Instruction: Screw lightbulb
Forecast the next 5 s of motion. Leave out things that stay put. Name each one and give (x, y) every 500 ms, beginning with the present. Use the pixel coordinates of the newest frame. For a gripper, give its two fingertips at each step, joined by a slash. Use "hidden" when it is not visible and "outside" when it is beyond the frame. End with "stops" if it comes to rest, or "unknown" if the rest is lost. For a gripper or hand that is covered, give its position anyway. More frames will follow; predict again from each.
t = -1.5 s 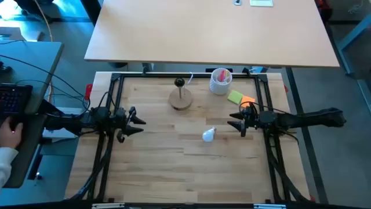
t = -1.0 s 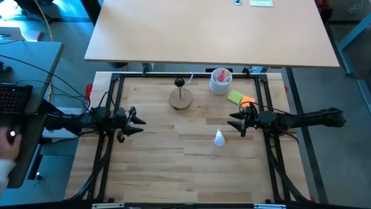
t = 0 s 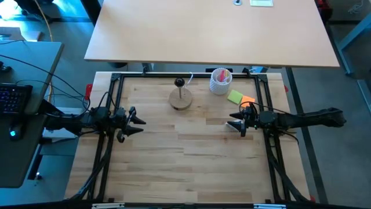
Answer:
white light bulb: (234, 124) (231, 119) (228, 113) (225, 108) (229, 114) (233, 120) (234, 126) (228, 130) (222, 135) (217, 138) (213, 137)
lamp with round wooden base: (180, 96) (180, 96) (180, 96) (180, 96) (180, 96) (180, 96) (180, 96) (180, 96) (180, 96) (180, 99) (179, 110)
robot's left gripper: (146, 124)/(144, 130) (146, 123)/(144, 130) (146, 123)/(144, 130) (142, 119)/(140, 127) (138, 112)/(137, 120) (139, 110)/(138, 118) stops
robot's right gripper: (227, 122)/(229, 115) (227, 122)/(229, 115) (227, 122)/(229, 115) (231, 108)/(232, 104) (230, 111)/(229, 103) (194, 111)/(197, 103) (176, 103)/(180, 95) (176, 94)/(181, 87) (177, 92)/(178, 90) (177, 94)/(177, 93) (175, 113)/(175, 112)

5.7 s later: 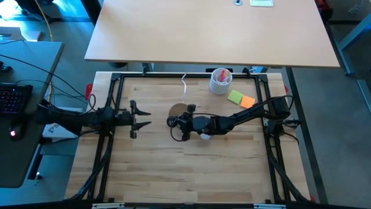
white light bulb: (206, 132) hidden hidden (208, 135) (208, 135) (208, 135) (204, 129) (204, 126) (206, 125) (211, 131) (214, 135)
lamp with round wooden base: (179, 116) (178, 116) (178, 116) (178, 118) (174, 114) (168, 106) (166, 106) (165, 108) (163, 111) stops
robot's left gripper: (151, 115)/(152, 122) (160, 115)/(160, 124) (177, 117)/(177, 126) (177, 118)/(177, 126) (178, 118)/(179, 124) (174, 108)/(175, 113) (176, 110)/(177, 115) (178, 113)/(179, 119) stops
robot's right gripper: (174, 119)/(175, 118) (173, 120)/(173, 119) (173, 121)/(173, 119) (173, 121)/(173, 120) (173, 121)/(174, 119) (185, 128)/(186, 120) (198, 146)/(199, 138) (196, 131)/(198, 120) (196, 132)/(196, 122) (209, 154)/(210, 144) (220, 157)/(227, 148)

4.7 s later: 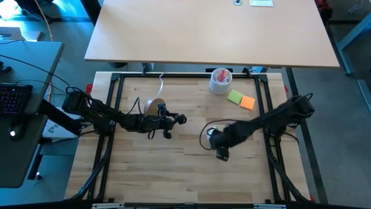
white light bulb: (213, 133) (215, 136) (214, 130) (213, 125) (220, 121) (227, 117) (227, 109) (221, 101) (223, 104) (226, 110) (227, 116)
robot's right gripper: (220, 152)/(223, 141) (217, 152)/(225, 145) (210, 142)/(220, 138) (219, 132)/(230, 129) (204, 150)/(211, 140) (198, 132)/(206, 125) (222, 138)/(231, 132) (224, 126)/(231, 116) (216, 110)/(223, 101) (221, 101)/(230, 96) (222, 113)/(230, 105)

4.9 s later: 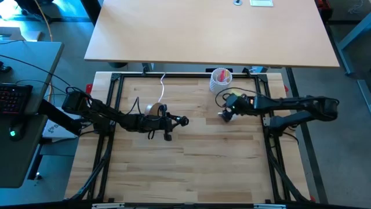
white light bulb: (228, 116) (223, 120) (218, 125) (210, 125) (203, 124) (208, 126) (217, 126) (223, 119) (224, 112) (219, 107) (214, 102)
robot's right gripper: (222, 111)/(230, 104) (227, 128)/(233, 119) (226, 132)/(232, 124) (211, 138)/(217, 129) (202, 134)/(211, 126) (205, 136)/(215, 129) (218, 137)/(227, 131) (227, 125)/(238, 120) (227, 124)/(235, 116) (225, 125)/(234, 118) (217, 128)/(226, 119)

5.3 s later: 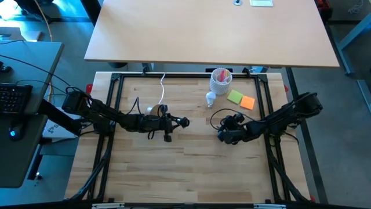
white light bulb: (210, 99) (206, 99) (198, 103) (194, 107) (195, 108) (196, 108) (199, 114) (201, 119) (202, 118) (208, 118) (209, 119)
robot's right gripper: (216, 126)/(225, 118) (215, 126)/(224, 118) (209, 130)/(216, 121) (205, 134)/(212, 124) (192, 104)/(197, 99) (193, 99)/(195, 97) (193, 109)/(195, 107) (199, 114)/(201, 112) (195, 110)/(196, 108) (196, 117)/(198, 115) (209, 127)/(211, 124)

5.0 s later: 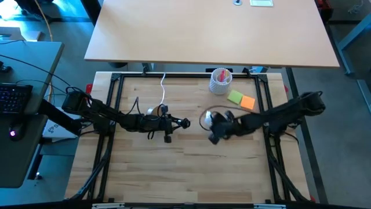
white light bulb: (209, 119) (205, 118) (201, 117) (204, 118) (208, 118) (210, 118) (215, 114) stops
lamp with round wooden base: (165, 118) (168, 116) (170, 115) (182, 106) (183, 102) (184, 102) (184, 101) (183, 100) (181, 96) stops
robot's left gripper: (182, 120)/(182, 125) (182, 120)/(182, 125) (181, 110)/(182, 115) (177, 97)/(179, 102) (179, 113)/(179, 119) (200, 115)/(200, 120) (204, 119)/(204, 124) (206, 104)/(206, 111) (211, 104)/(209, 111) (211, 108)/(210, 115) (211, 109)/(210, 117)
robot's right gripper: (209, 127)/(211, 124) (207, 138)/(212, 131) (201, 137)/(206, 128) (201, 136)/(206, 128) (207, 141)/(214, 134) (213, 136)/(221, 130) (218, 131)/(226, 124) (225, 125)/(232, 117) (223, 119)/(228, 112) (219, 120)/(224, 112) (216, 122)/(222, 114)

